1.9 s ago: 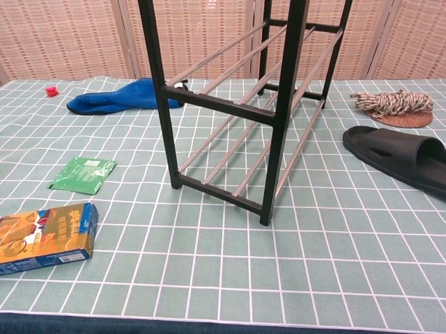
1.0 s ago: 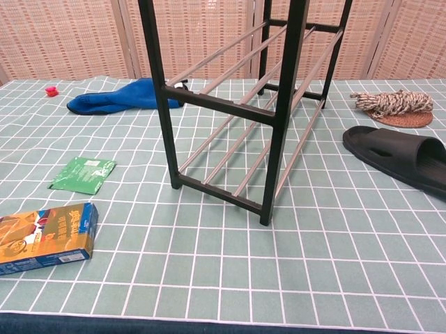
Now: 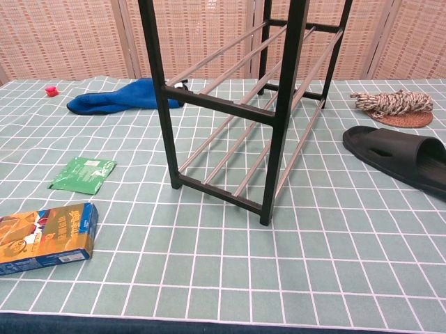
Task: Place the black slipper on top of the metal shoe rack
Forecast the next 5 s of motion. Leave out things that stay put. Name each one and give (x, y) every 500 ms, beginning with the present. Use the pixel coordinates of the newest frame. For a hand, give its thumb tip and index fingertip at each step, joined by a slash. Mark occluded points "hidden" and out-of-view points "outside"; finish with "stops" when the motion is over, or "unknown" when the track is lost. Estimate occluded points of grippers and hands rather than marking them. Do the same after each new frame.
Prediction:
black slipper: (411, 161) (411, 161) (411, 160) (411, 160) (410, 159) (410, 159) (410, 159) (410, 159) (410, 159) (407, 158) (407, 148)
five-fingered robot hand: outside outside outside outside outside outside outside outside (445, 185)/(430, 135) (440, 185)/(426, 137) (442, 173)/(426, 128)

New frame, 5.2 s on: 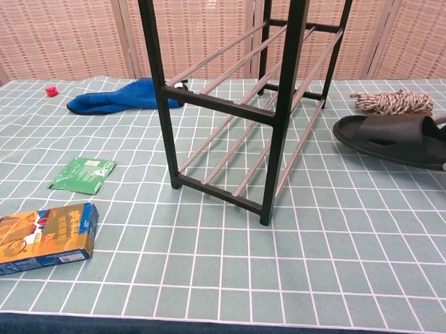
black slipper: (407, 143) (417, 103) (410, 63) (380, 37) (359, 27) (342, 22) (318, 23) (302, 25) (294, 29) (290, 27) (287, 27)
five-fingered robot hand: (443, 167)/(428, 123) (445, 130)/(440, 82) (442, 92)/(436, 39) (420, 65)/(407, 11) (387, 51)/(378, 3) (363, 43)/(355, 1) (337, 45)/(330, 1) (321, 45)/(315, 3) (311, 47)/(306, 5) (306, 46)/(302, 4) (306, 47)/(301, 3)

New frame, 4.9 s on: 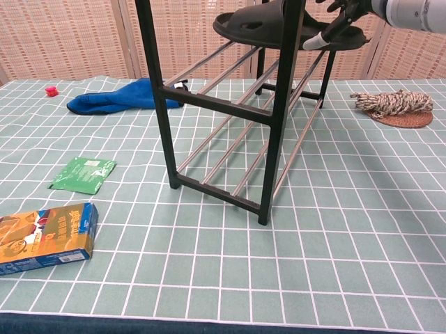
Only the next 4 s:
five-fingered robot hand: (305, 46)/(300, 3) (310, 52)/(302, 3) (318, 40)/(317, 0) (376, 44)/(368, 2) (421, 63)/(405, 14) (393, 85)/(375, 41) (374, 92)/(356, 52) (380, 89)/(360, 47) outside

